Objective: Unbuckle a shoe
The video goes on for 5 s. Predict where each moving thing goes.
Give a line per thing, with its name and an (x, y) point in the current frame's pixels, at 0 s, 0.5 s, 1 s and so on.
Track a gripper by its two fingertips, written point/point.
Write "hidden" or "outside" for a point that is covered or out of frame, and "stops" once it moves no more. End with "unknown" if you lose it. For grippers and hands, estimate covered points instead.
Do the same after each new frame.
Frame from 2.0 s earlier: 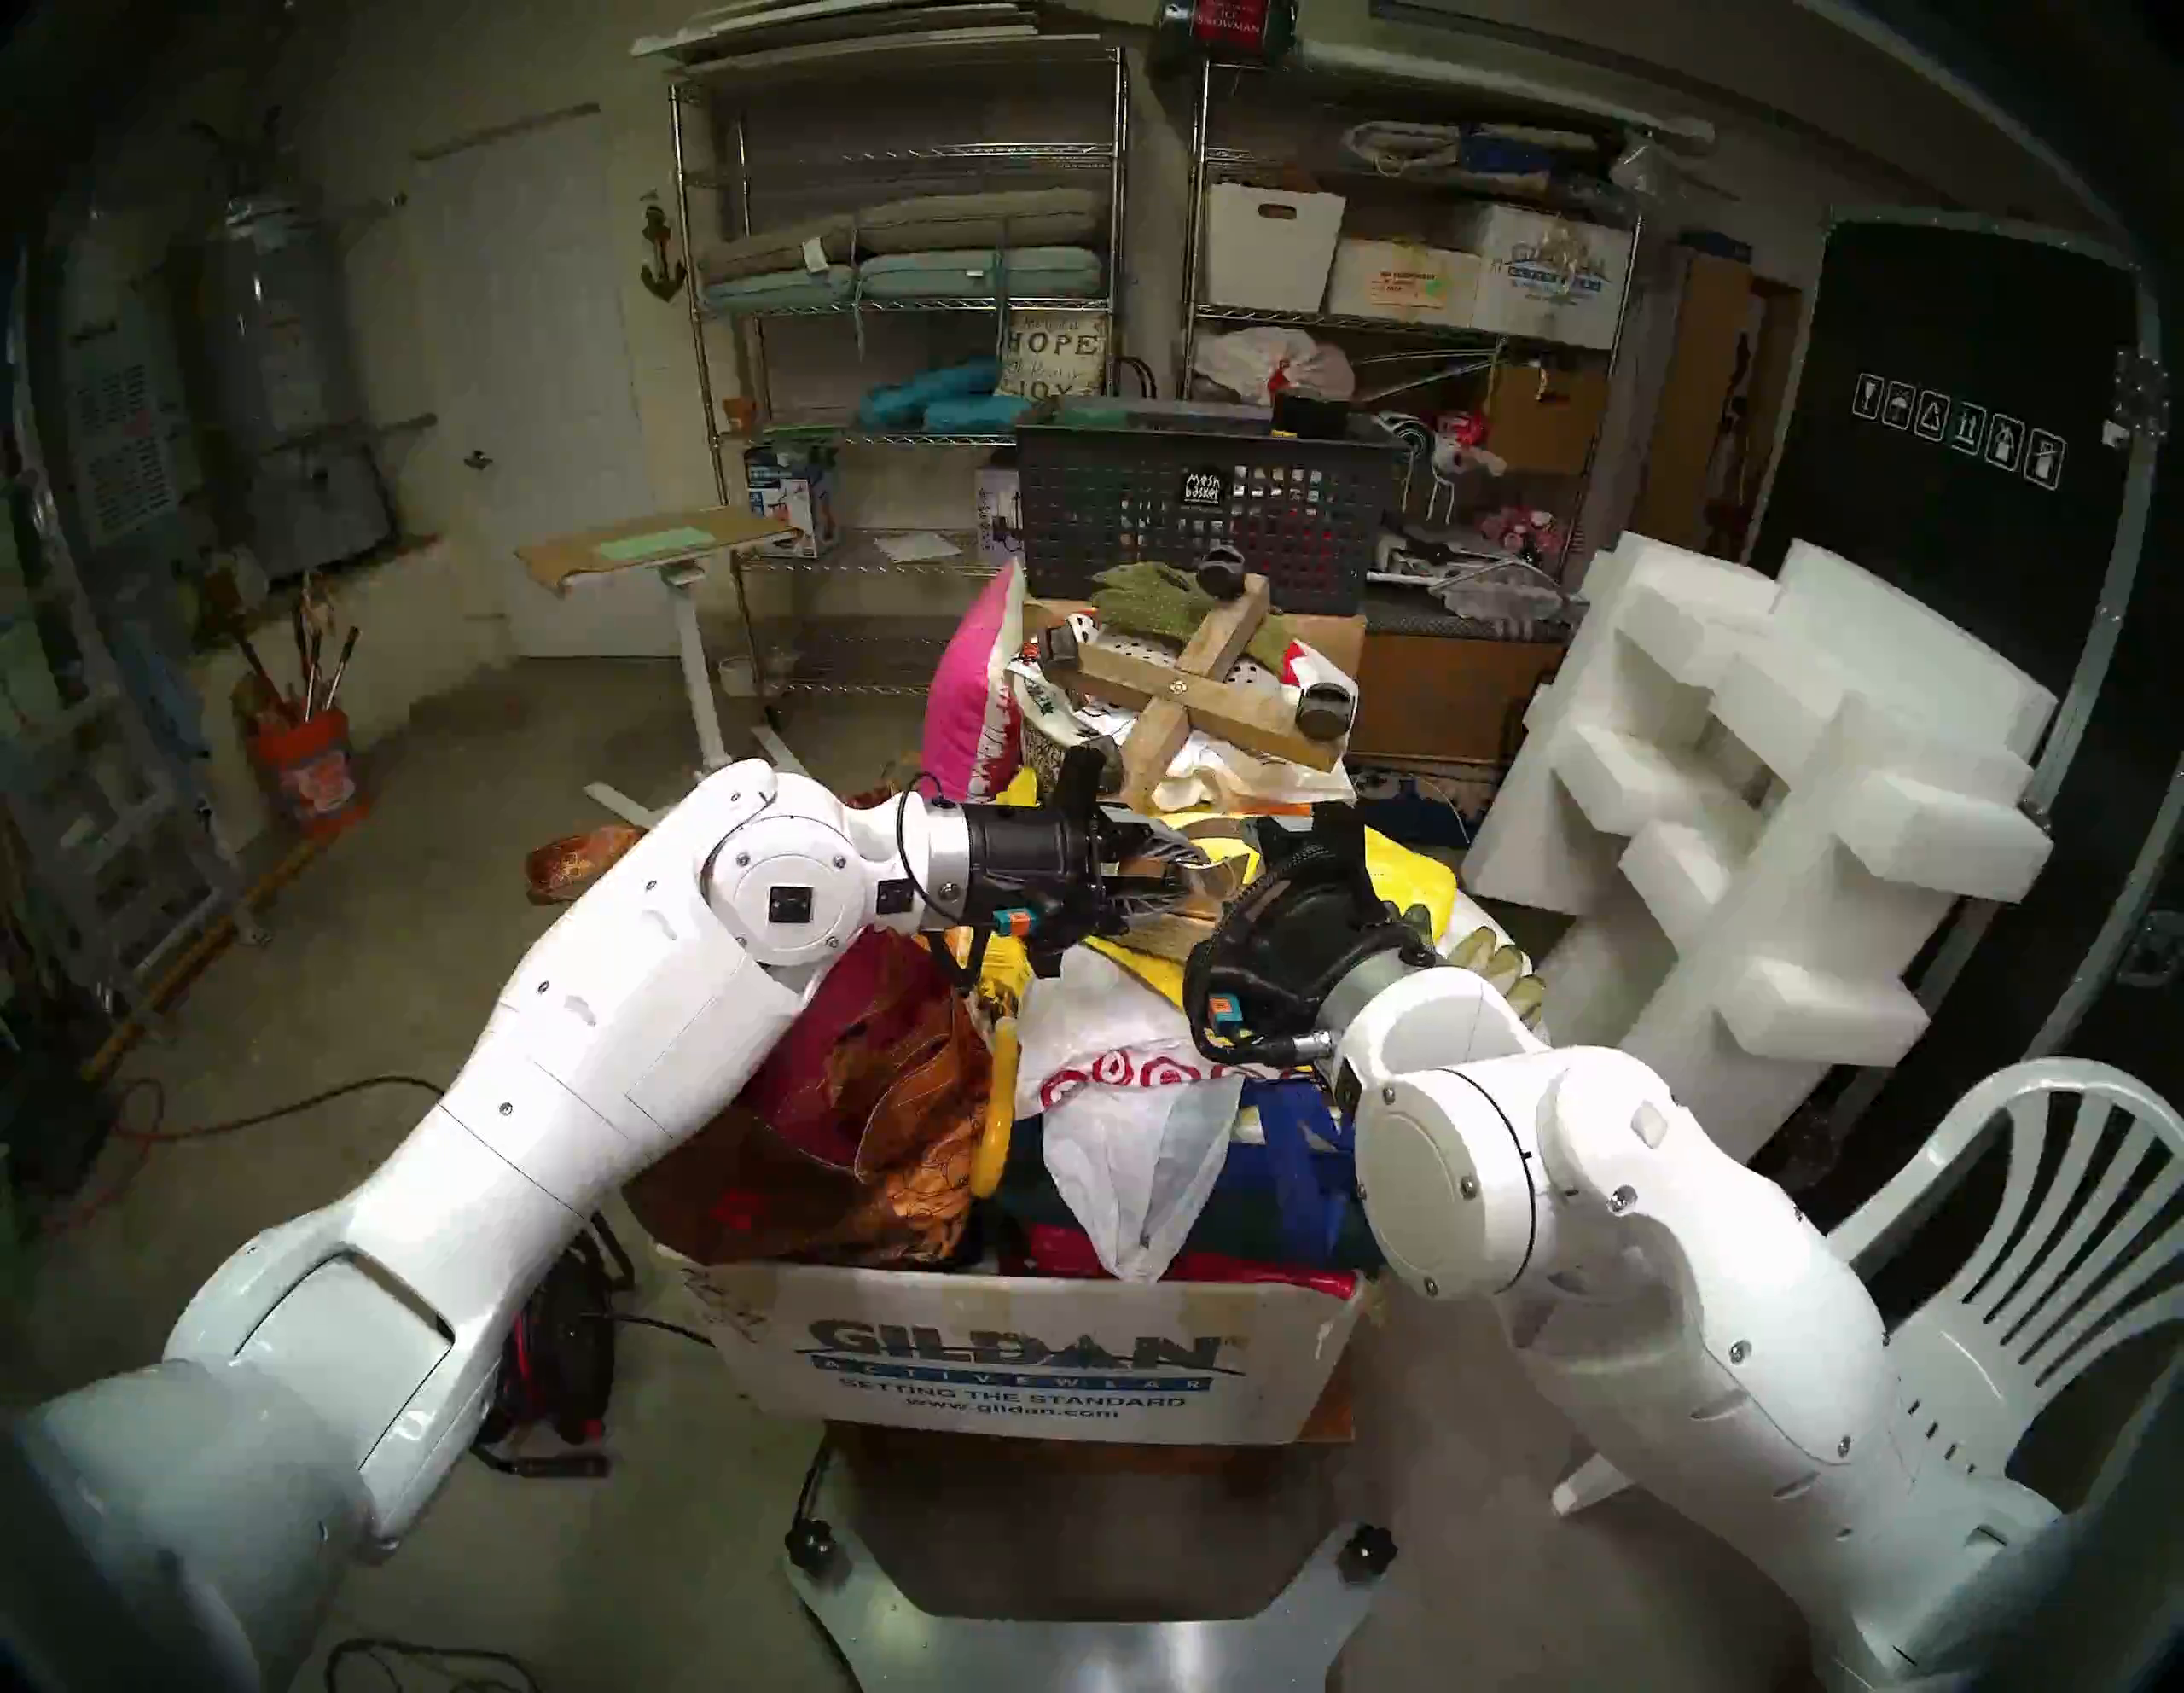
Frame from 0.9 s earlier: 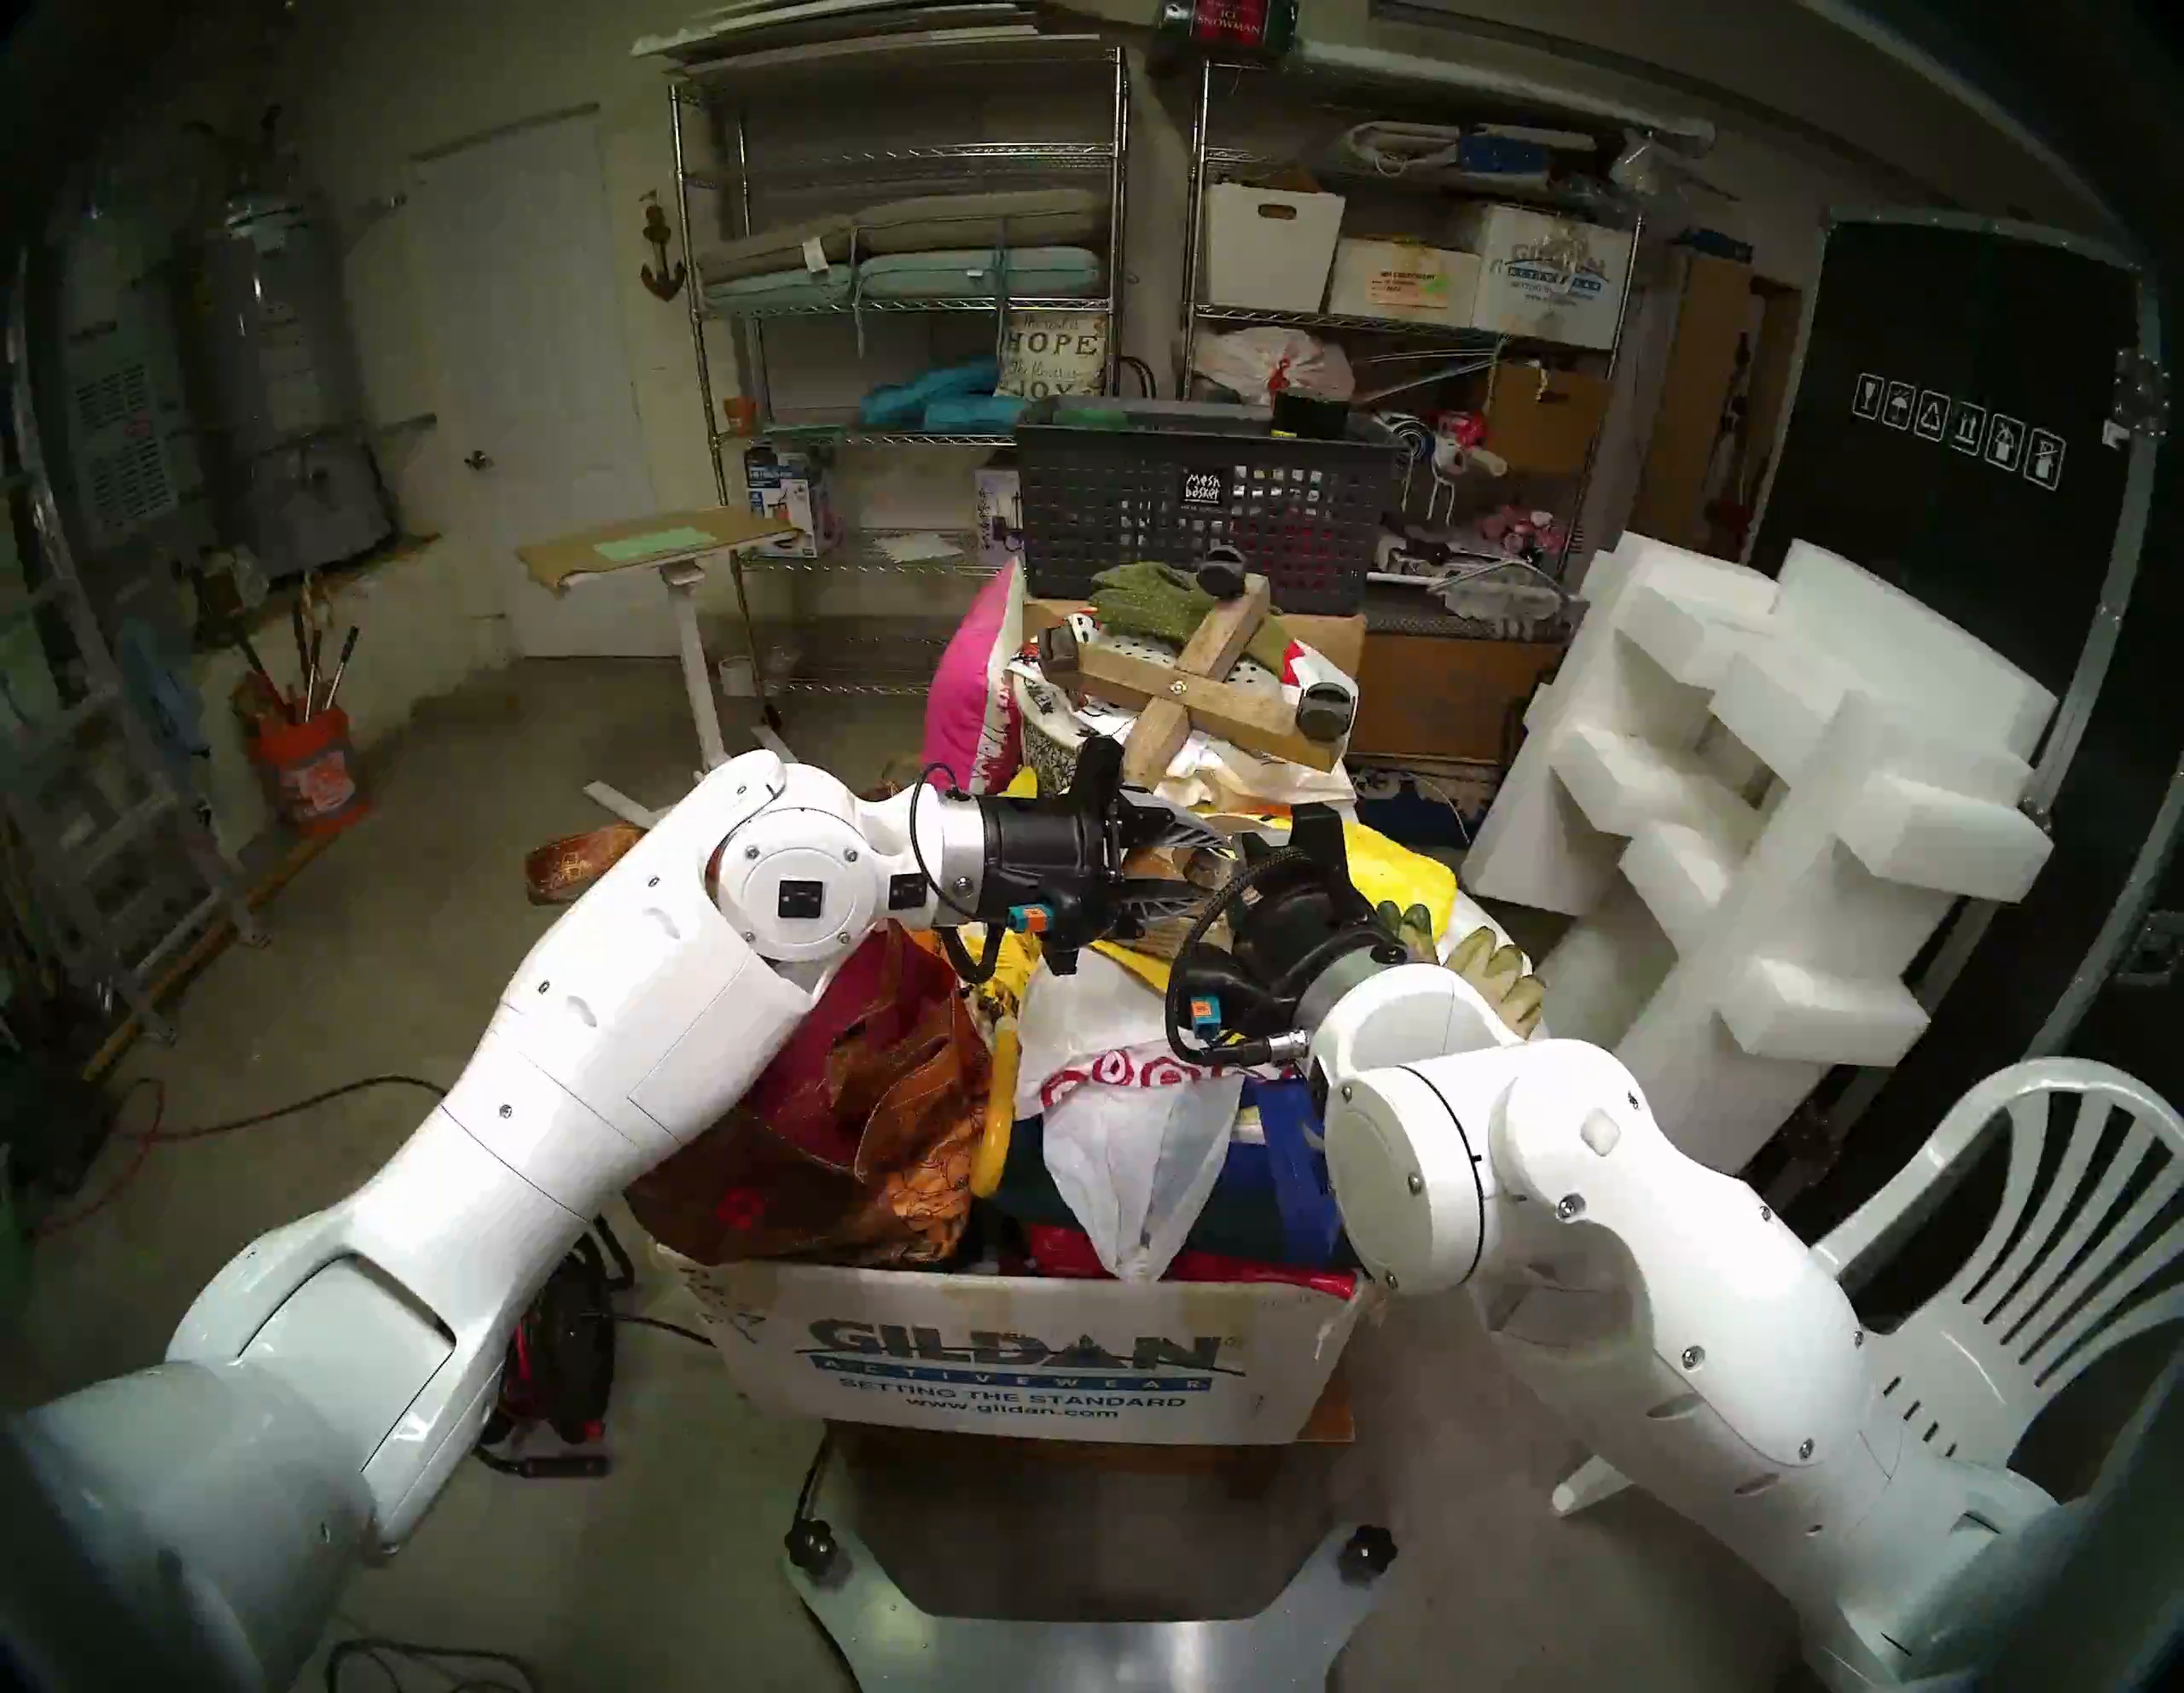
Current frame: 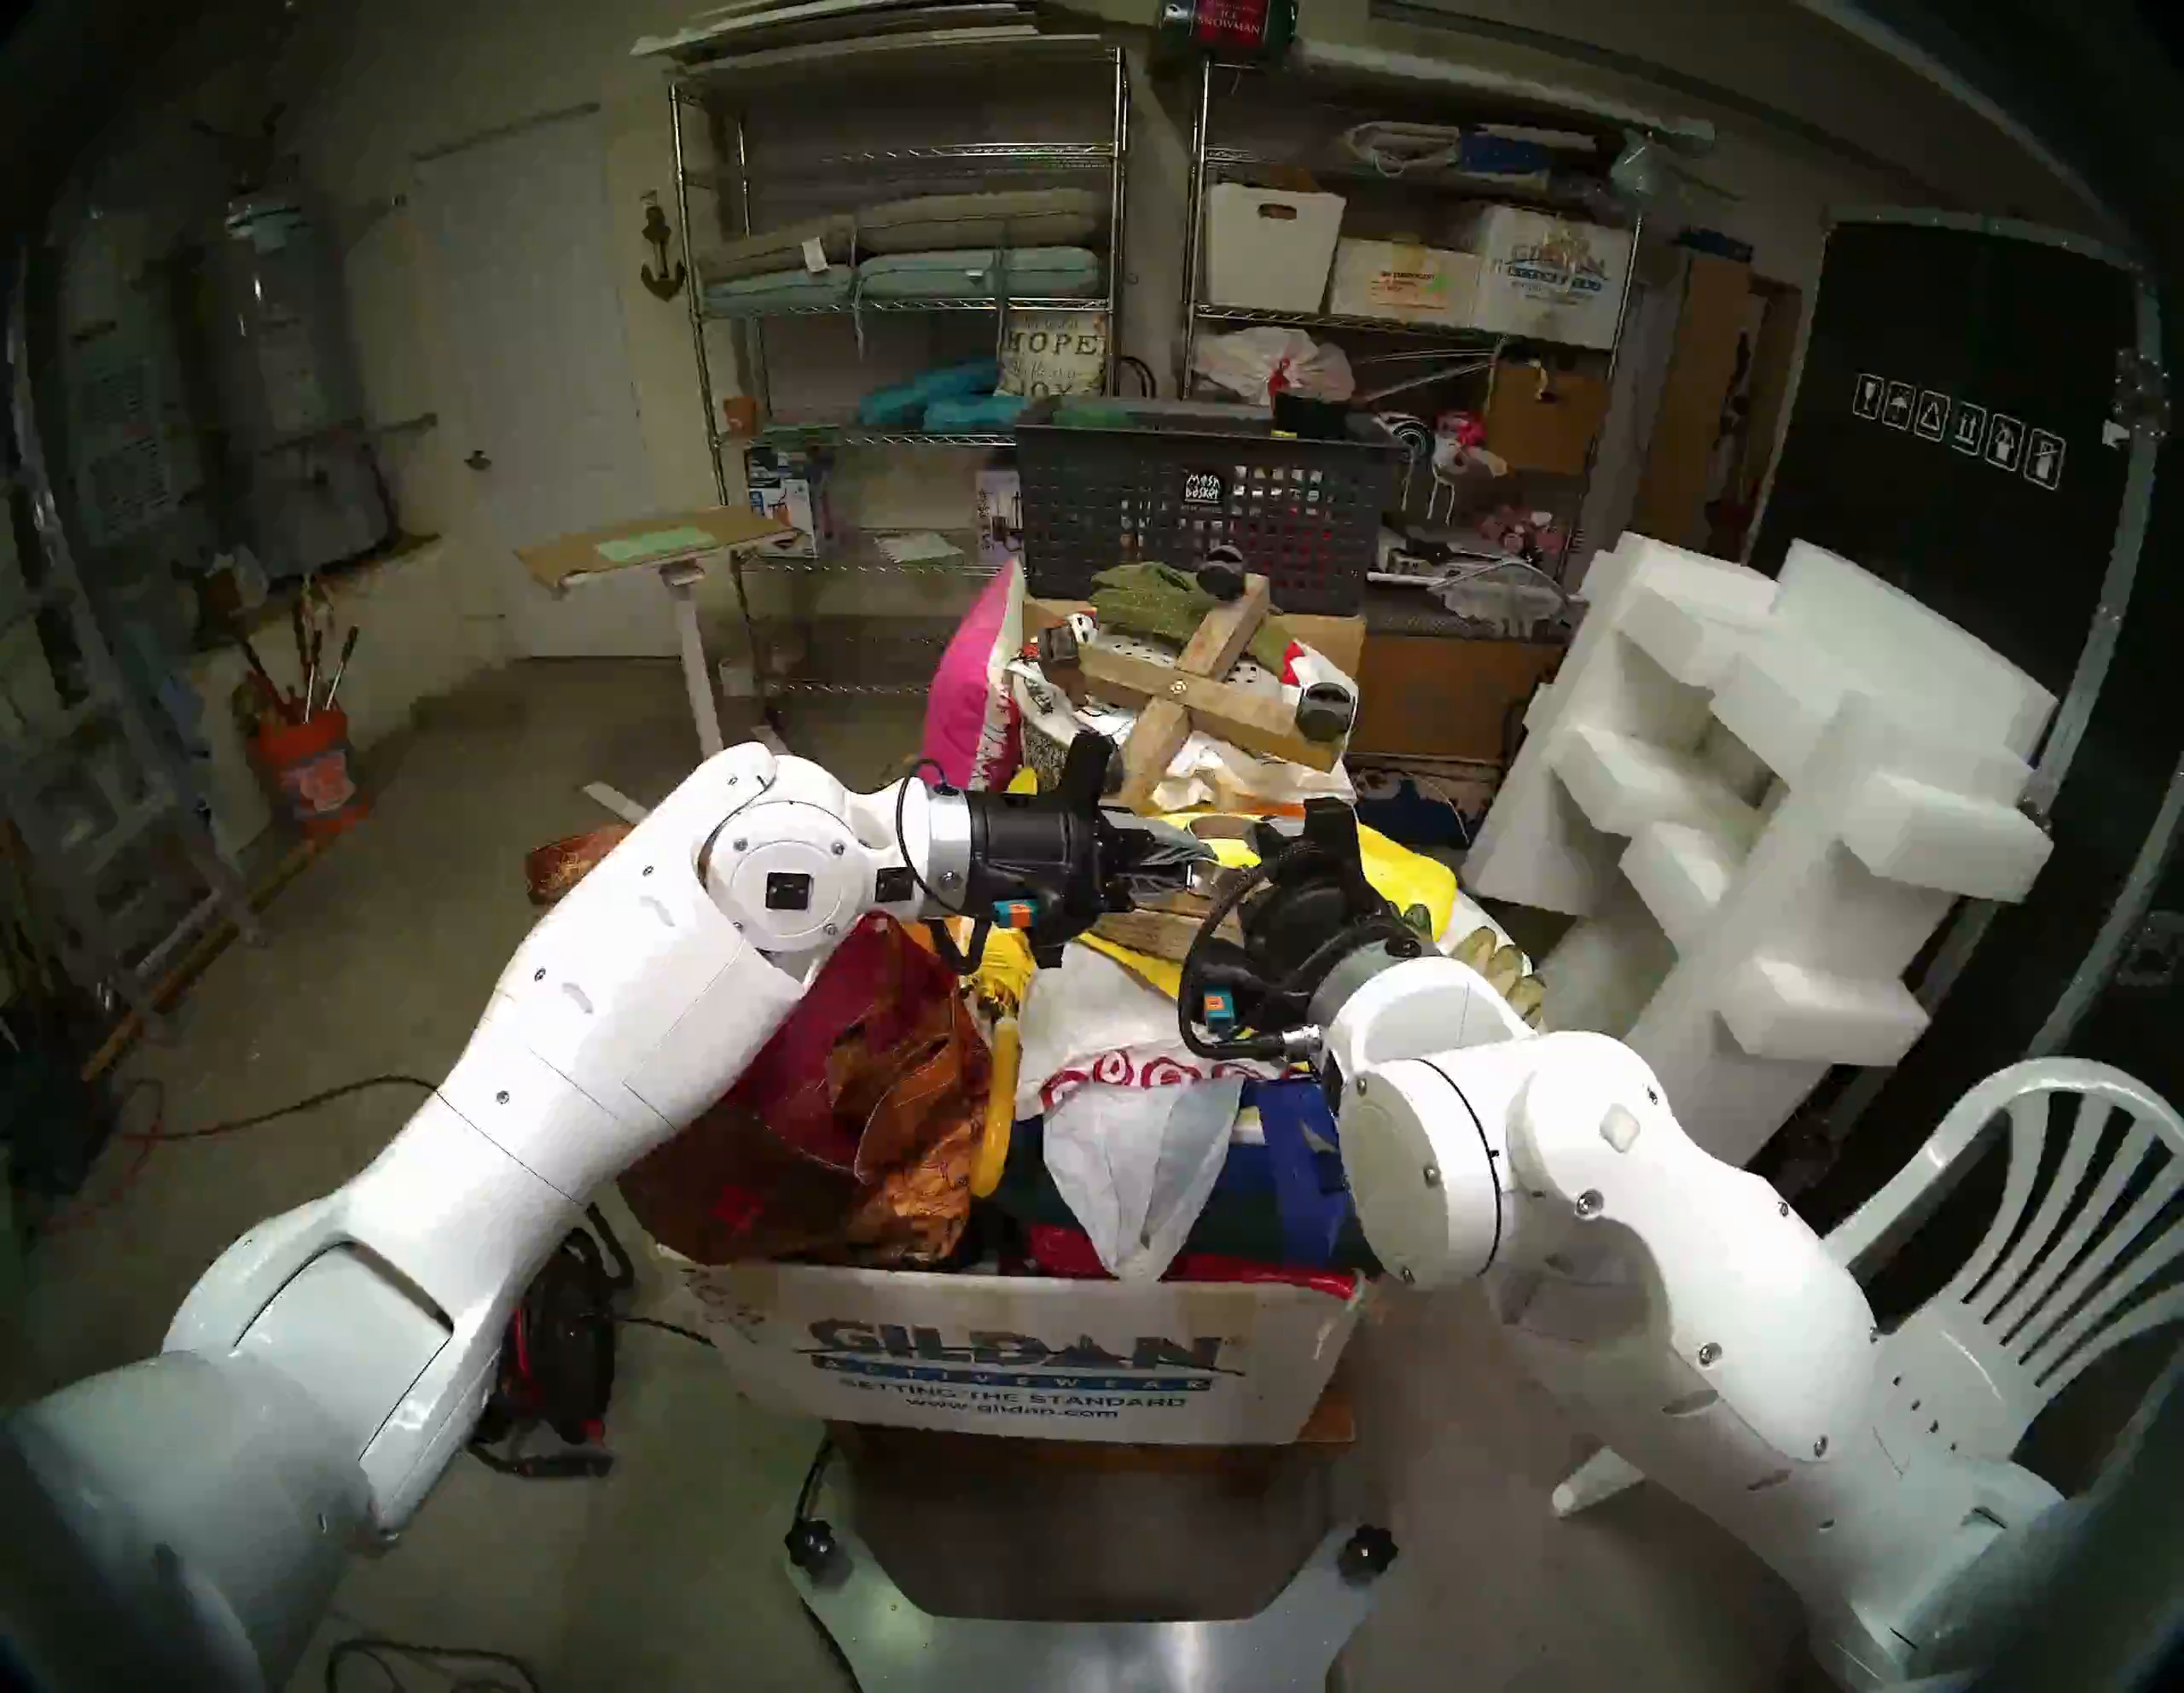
robot's right gripper: (1245, 823)/(1239, 898) (1226, 843)/(1223, 897) (1213, 829)/(1209, 914) (1214, 842)/(1211, 900) (1231, 847)/(1228, 896) (1264, 860)/(1260, 907) (1235, 856)/(1227, 940) (1233, 843)/(1225, 903) (1216, 837)/(1210, 916) (1208, 858)/(1206, 909) (1214, 859)/(1213, 896)

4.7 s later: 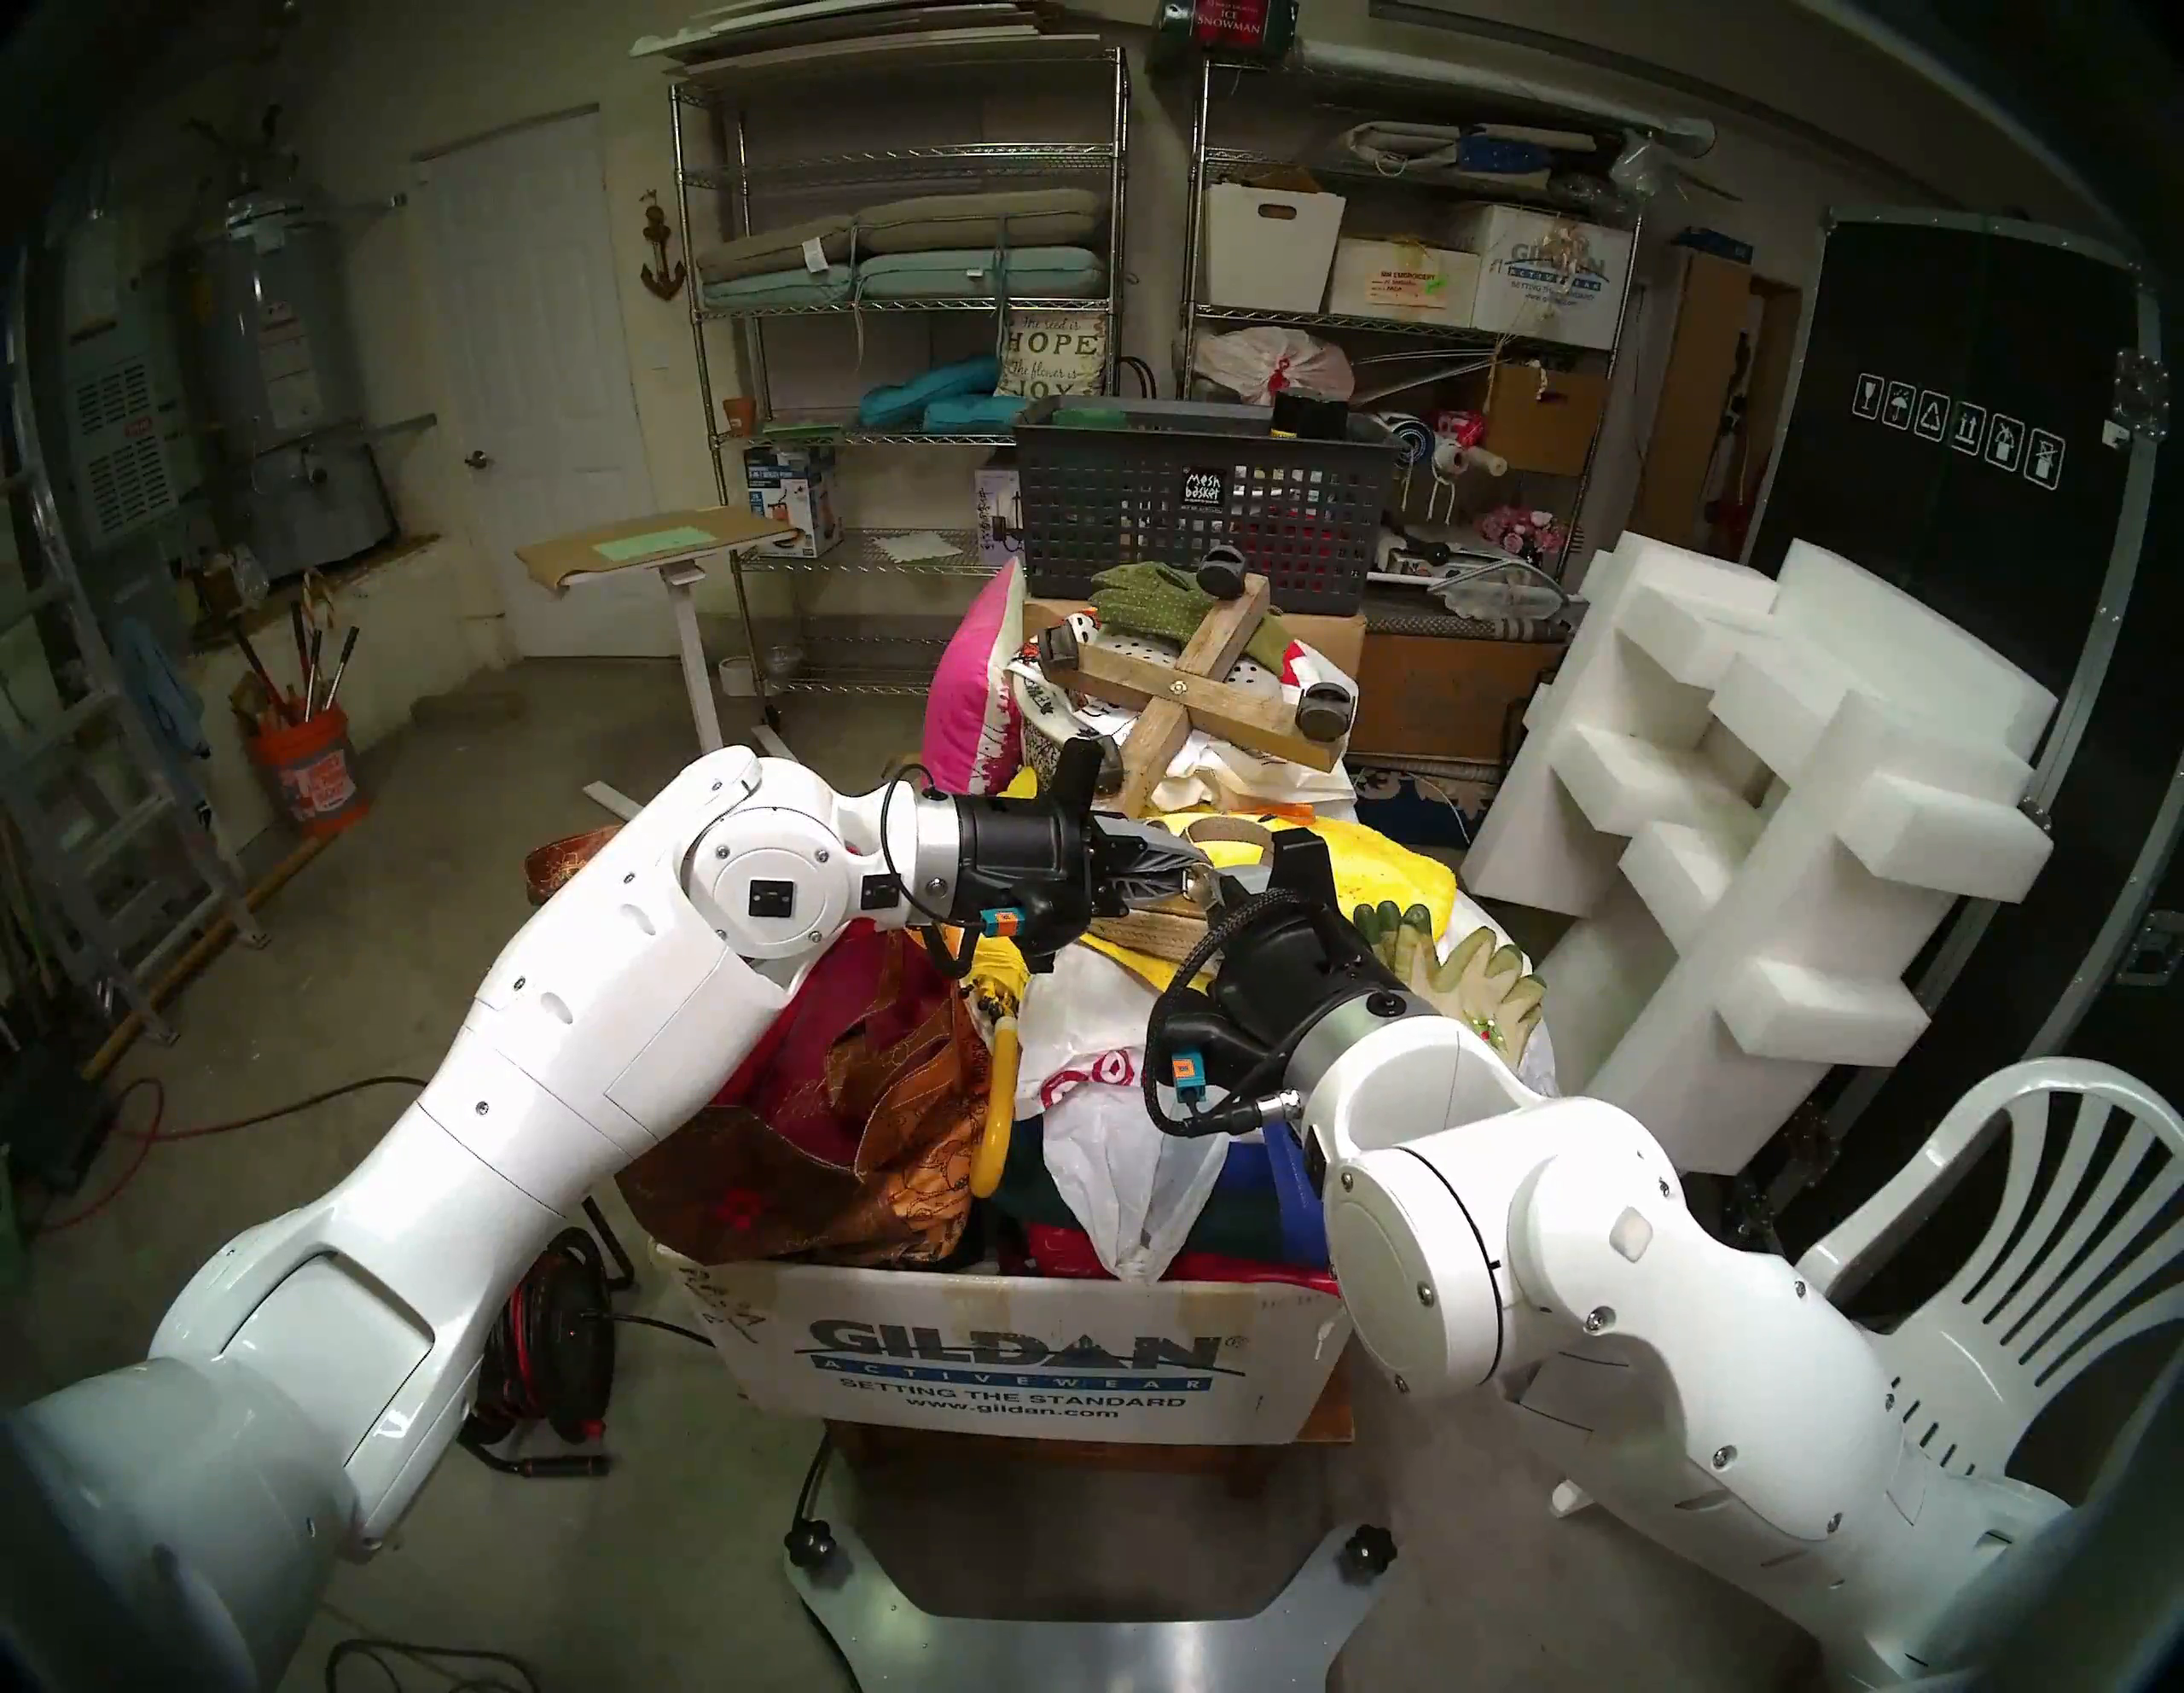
robot's left gripper: (1202, 864)/(1200, 873) (1210, 834)/(1189, 901) (1213, 804)/(1182, 907) (1182, 828)/(1169, 883) (1161, 814)/(1151, 875) (1153, 816)/(1147, 865) (1160, 791)/(1157, 841) (1163, 791)/(1160, 842) (1168, 793)/(1164, 853) (1166, 803)/(1162, 851) (1162, 829)/(1161, 832)
robot's right gripper: (1211, 856)/(1208, 906) (1213, 863)/(1212, 887) (1213, 870)/(1212, 874) (1206, 844)/(1206, 849) (1176, 828)/(1176, 833) (1194, 809)/(1194, 813) (1175, 821)/(1175, 825) (1182, 816)/(1182, 821) (1185, 812)/(1185, 816) (1177, 814)/(1177, 819) (1168, 822)/(1168, 827)

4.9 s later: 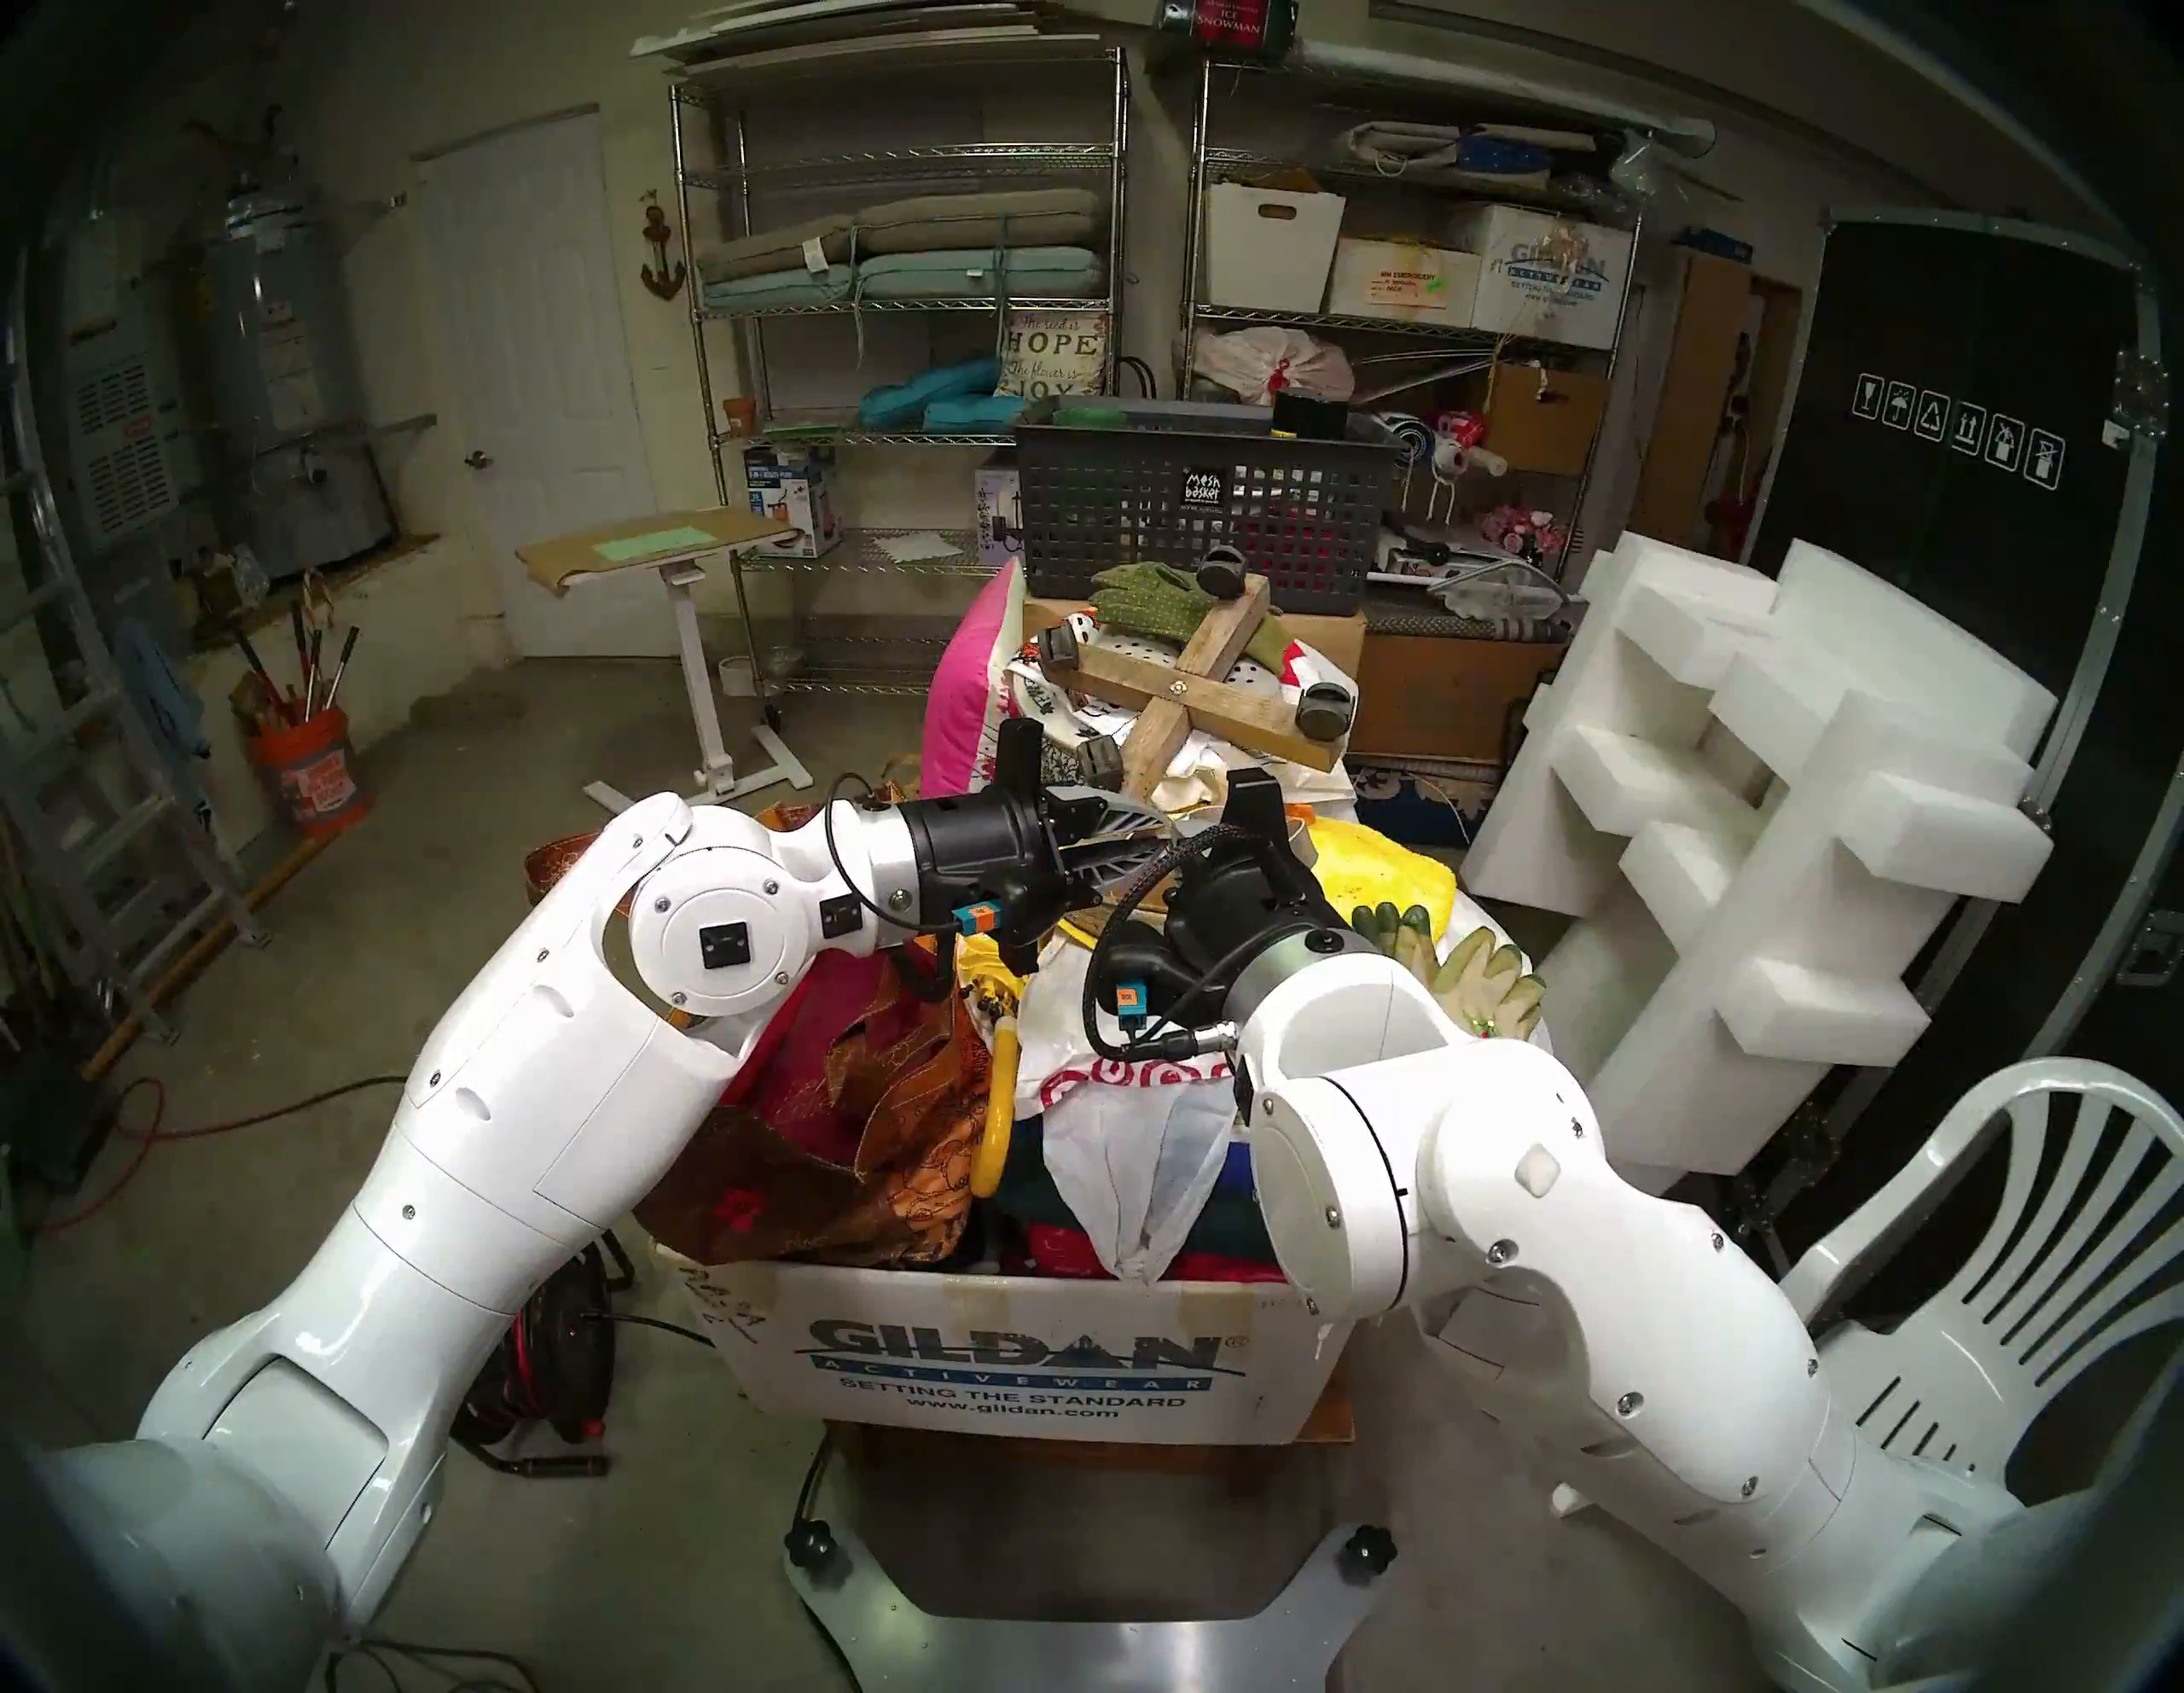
robot's right gripper: (1170, 820)/(1170, 824) (1168, 825)/(1168, 830) (1190, 824)/(1186, 855) (1202, 834)/(1195, 872) (1169, 829)/(1161, 868) (1182, 824)/(1173, 857) (1187, 818)/(1179, 849) (1176, 819)/(1167, 850) (1163, 814)/(1155, 845) (1162, 831)/(1160, 835) (1197, 860)/(1195, 864)

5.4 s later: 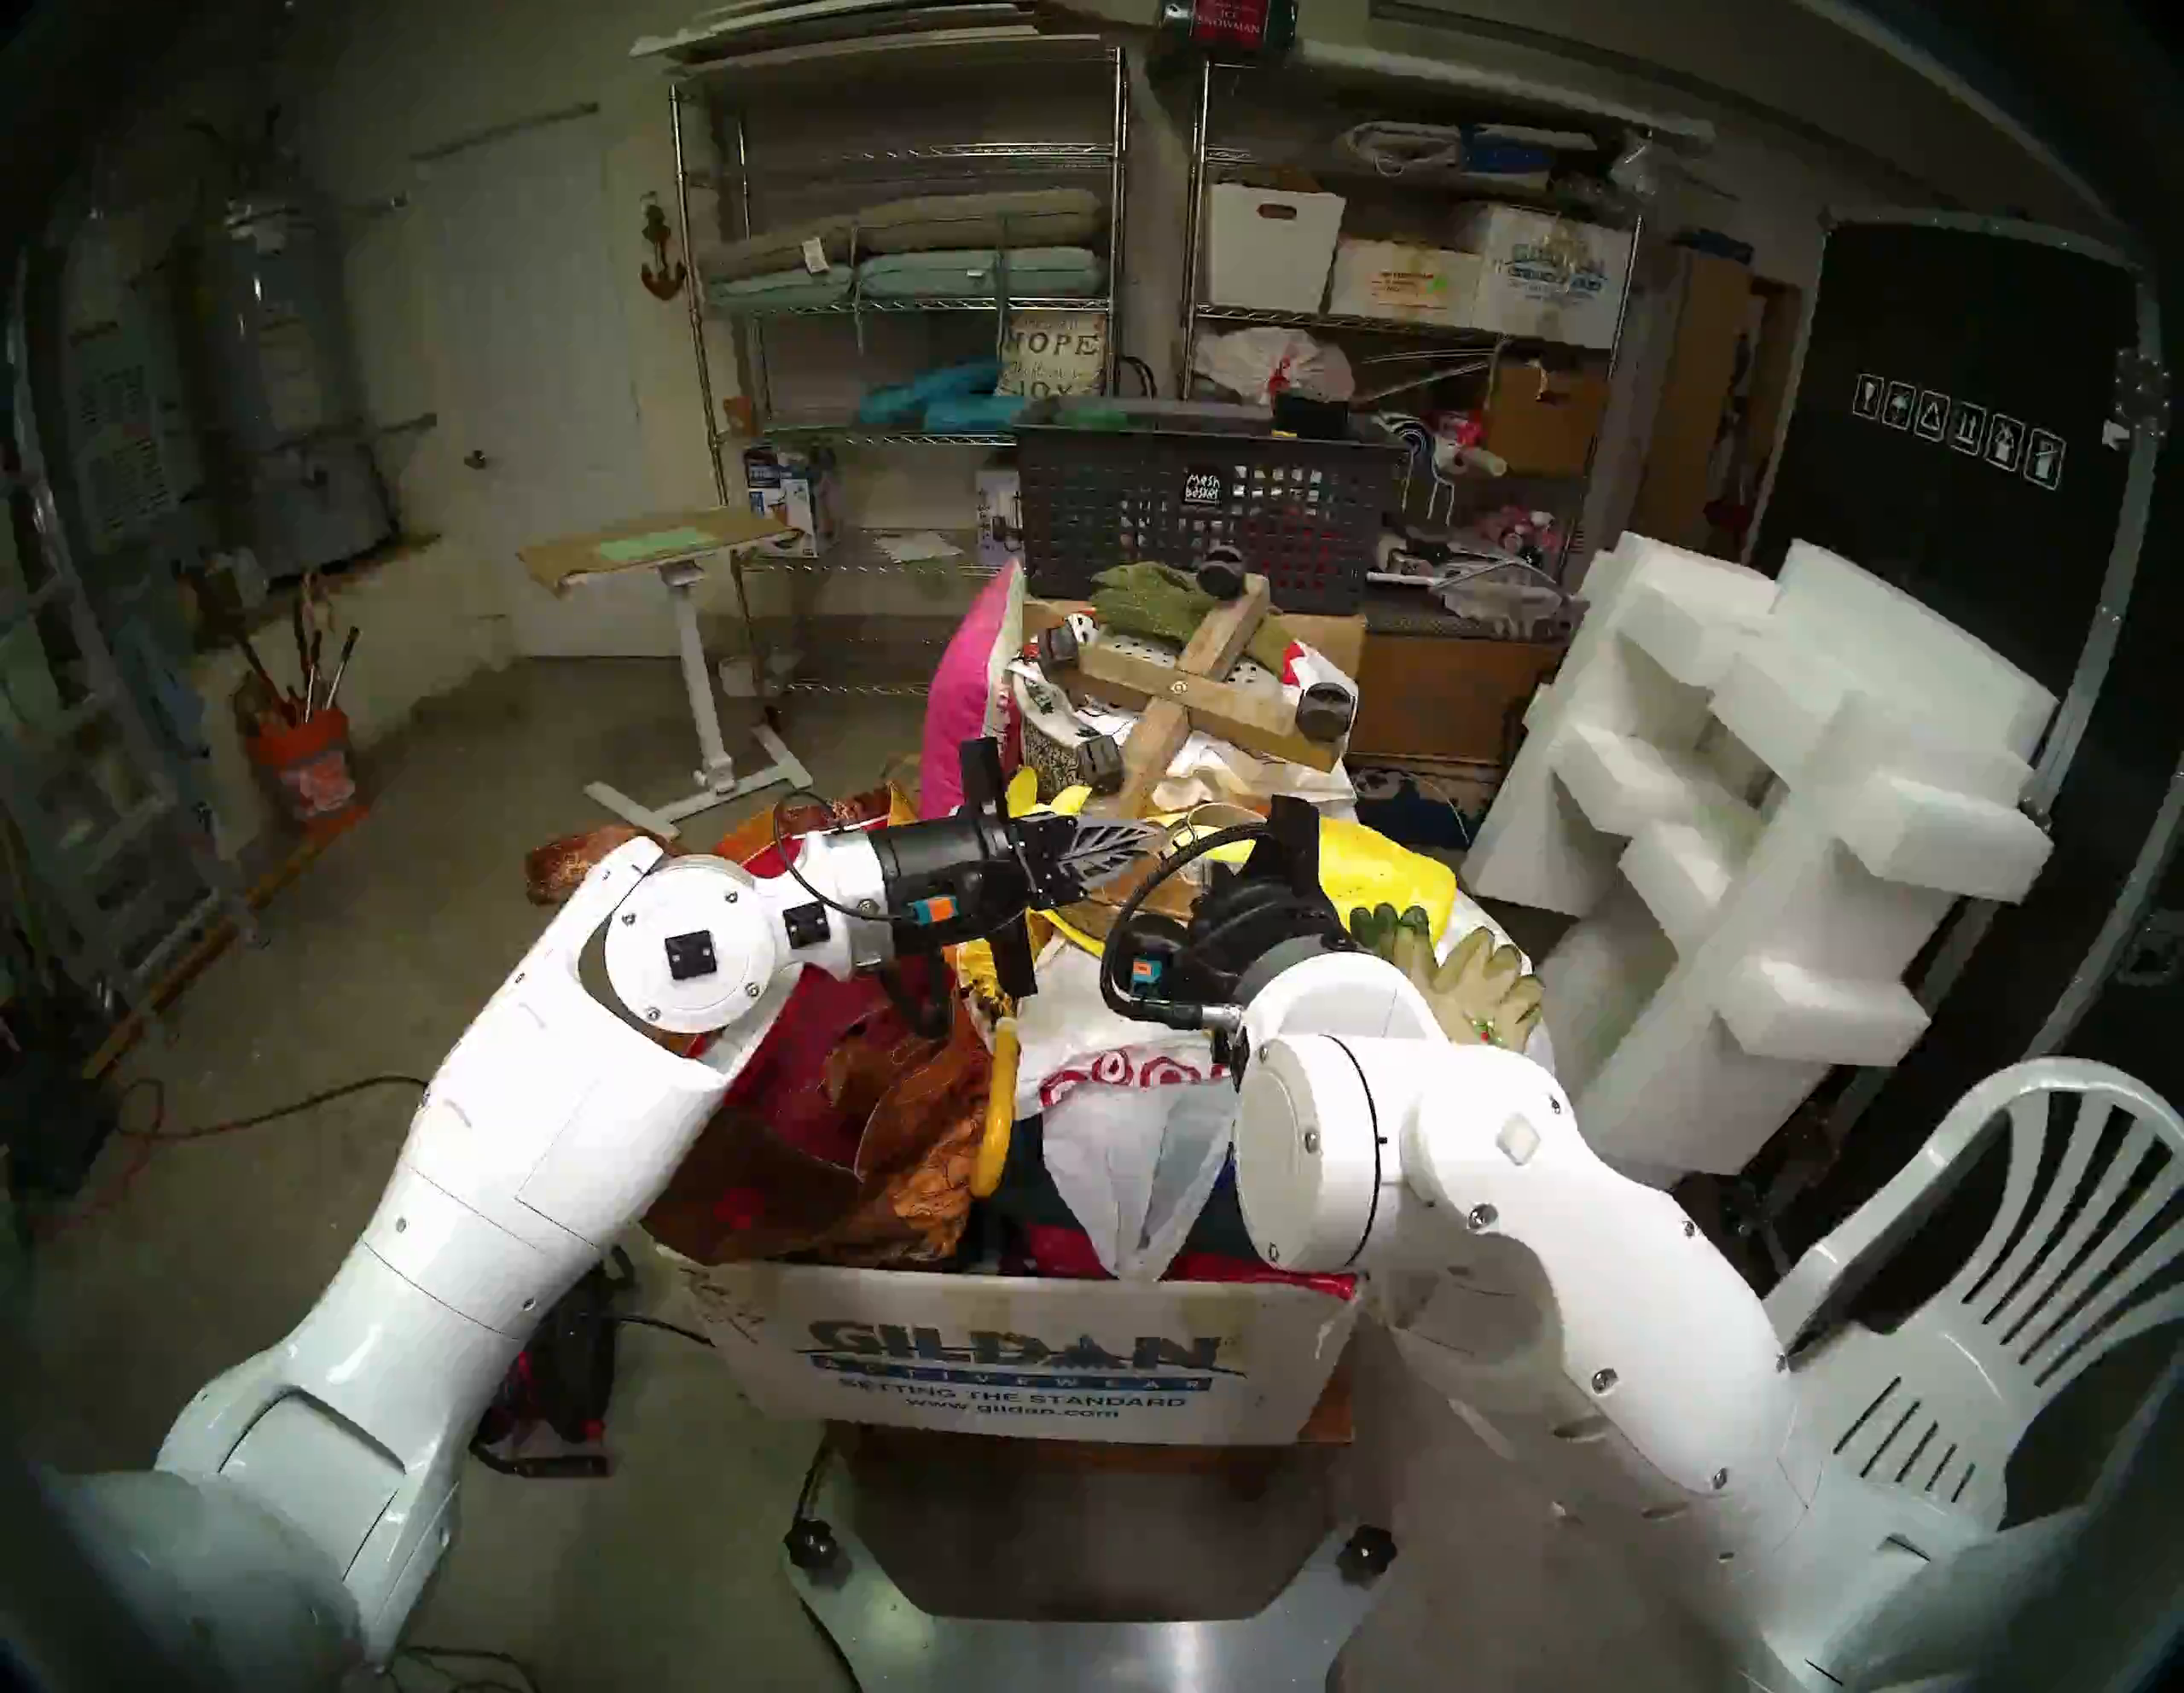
robot's left gripper: (1149, 835)/(1149, 840) (1152, 837)/(1153, 841) (1154, 836)/(1154, 841) (1152, 836)/(1152, 840) (1147, 837)/(1147, 841) (1142, 825)/(1143, 830) (1131, 795)/(1133, 799) (1136, 802)/(1138, 807) stops
robot's right gripper: (1207, 859)/(1206, 863) (1184, 844)/(1178, 866) (1166, 835)/(1157, 867) (1188, 822)/(1177, 854) (1168, 835)/(1158, 867) (1172, 825)/(1161, 860) (1178, 816)/(1166, 851) (1181, 811)/(1168, 846) (1170, 808)/(1155, 846) (1172, 807)/(1153, 848) (1170, 826)/(1146, 866)

